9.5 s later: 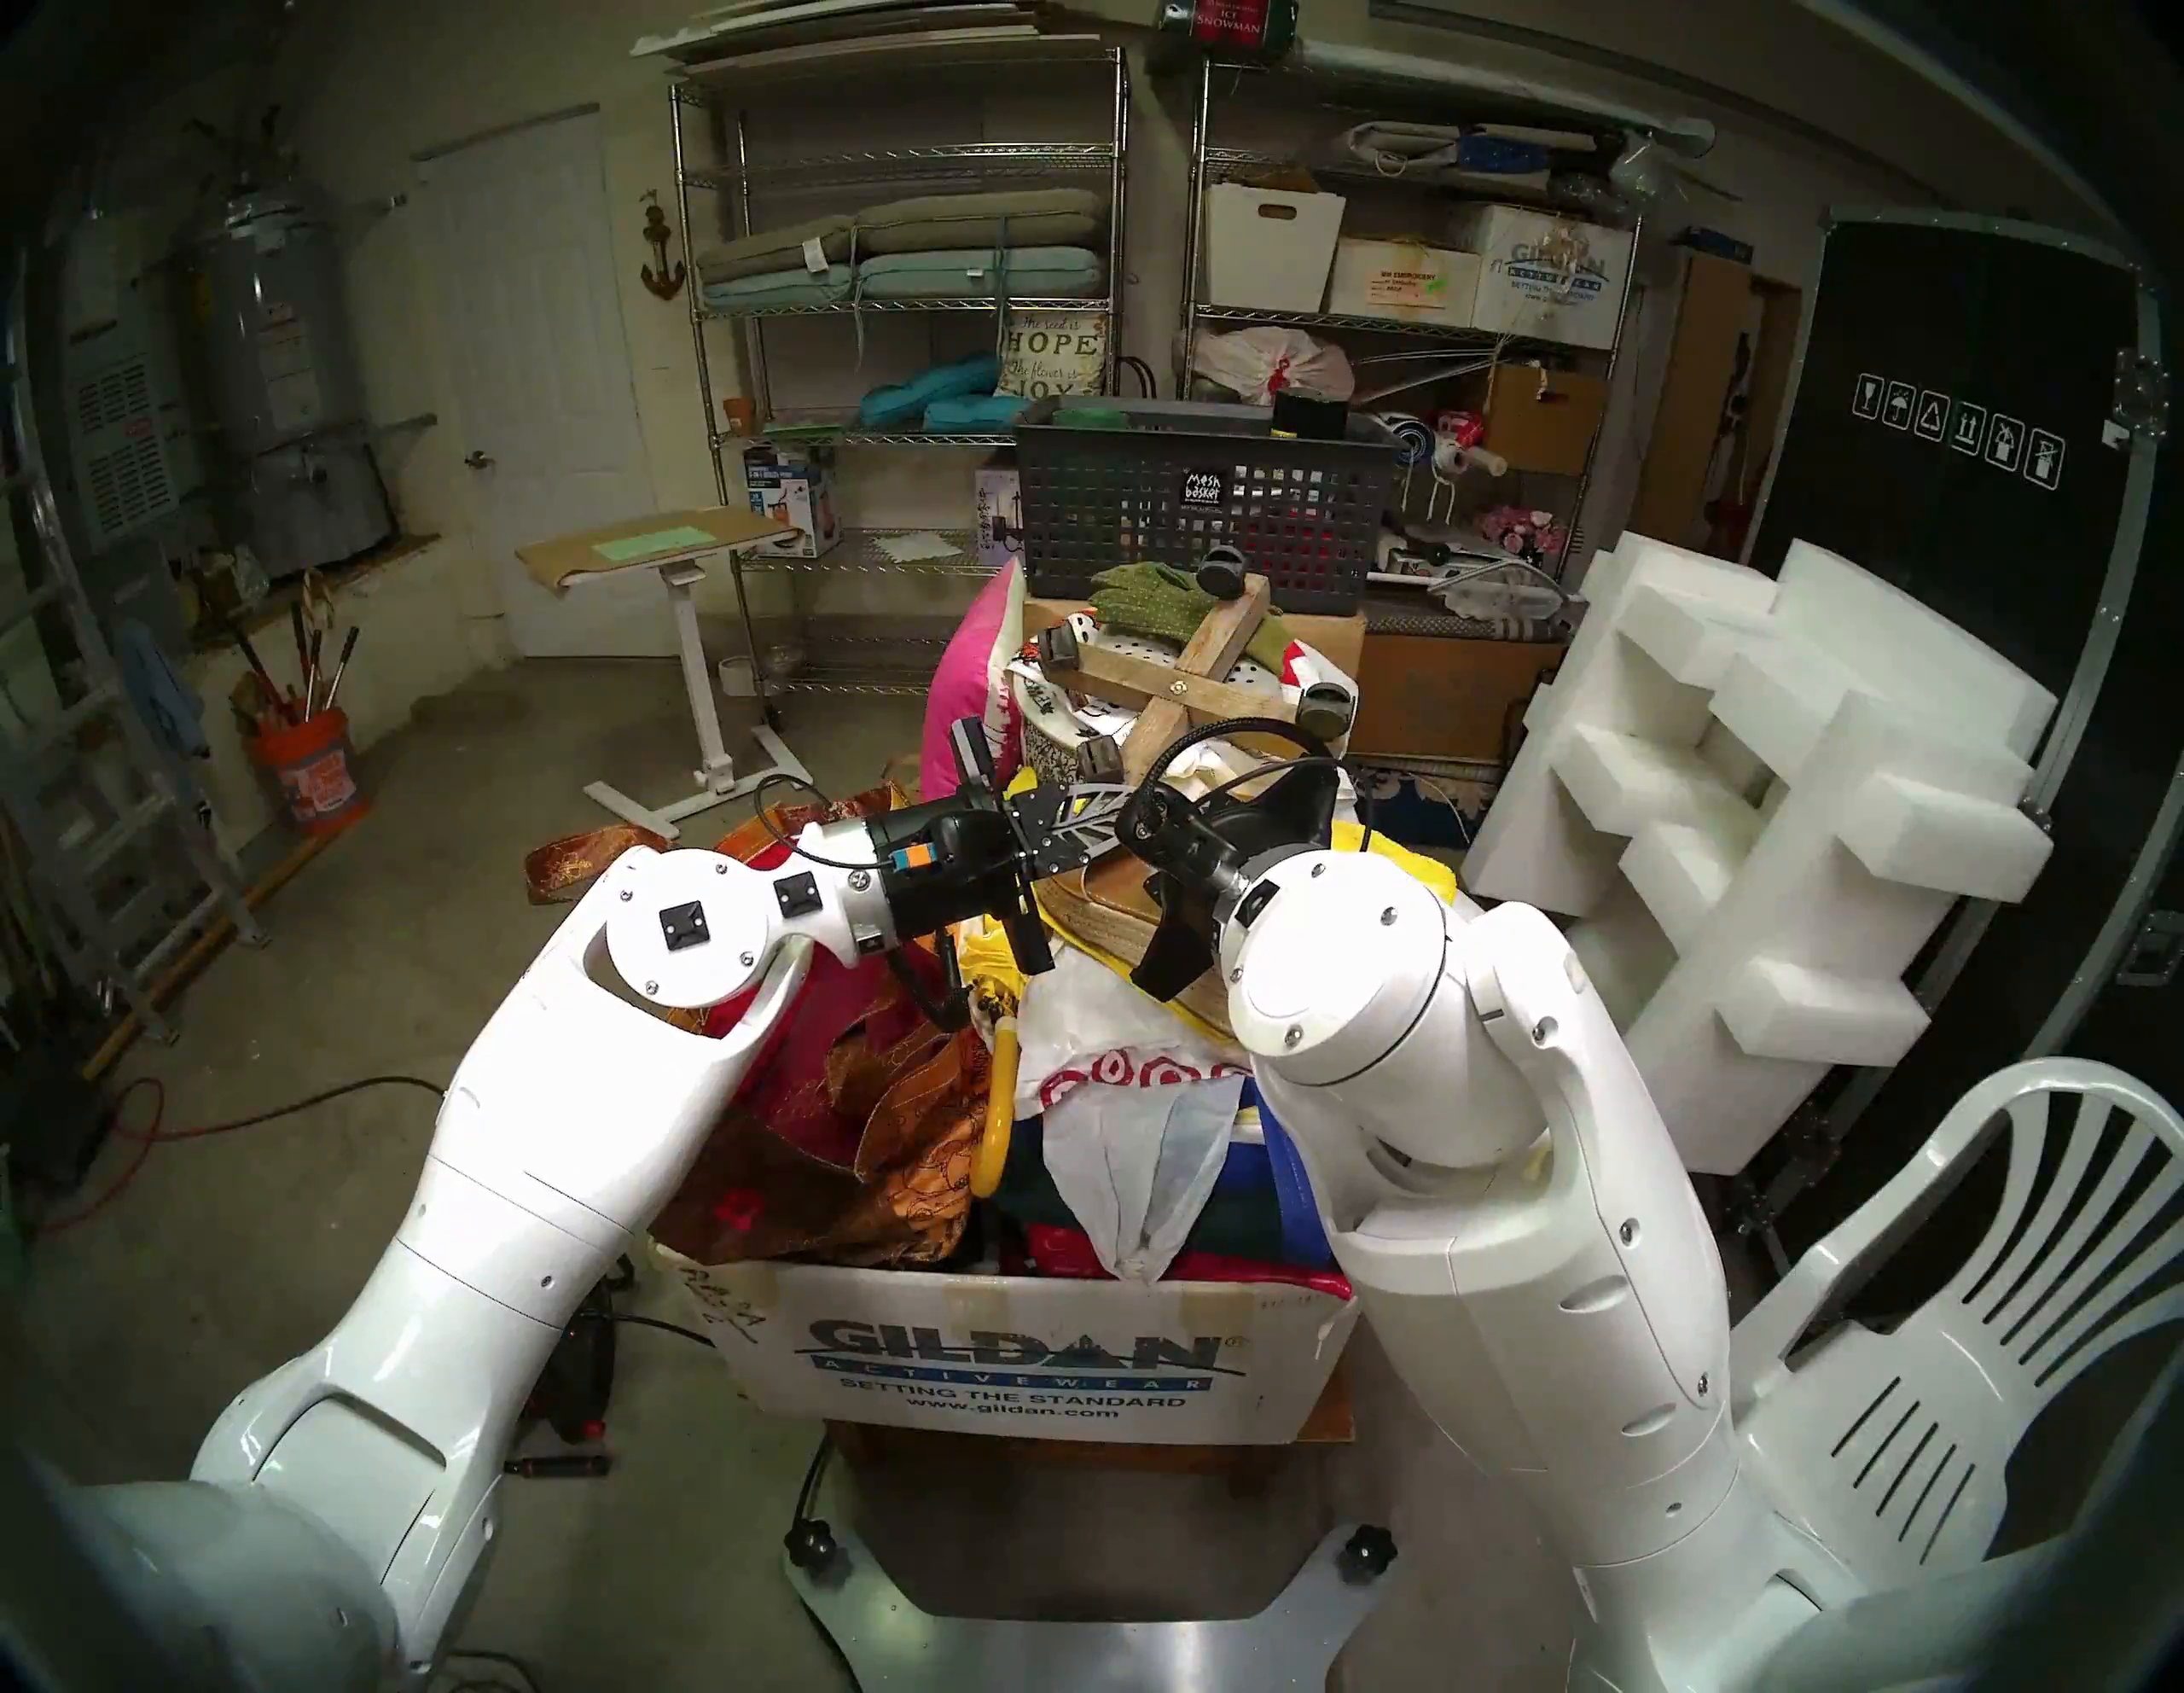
robot's left gripper: (1154, 803)/(1155, 807) (1153, 802)/(1154, 806) (1154, 797)/(1160, 816) (1162, 796)/(1171, 823) (1155, 779)/(1173, 846) (1130, 783)/(1140, 827) (1166, 799)/(1173, 844) (1170, 800)/(1178, 847) (1183, 808)/(1191, 857) stops
robot's right gripper: (1185, 809)/(1156, 845) (1174, 818)/(1159, 838) (1184, 840)/(1181, 844) (1205, 830)/(1202, 833) (1205, 828)/(1202, 832) (1202, 831)/(1198, 835) (1190, 836)/(1188, 840) stops

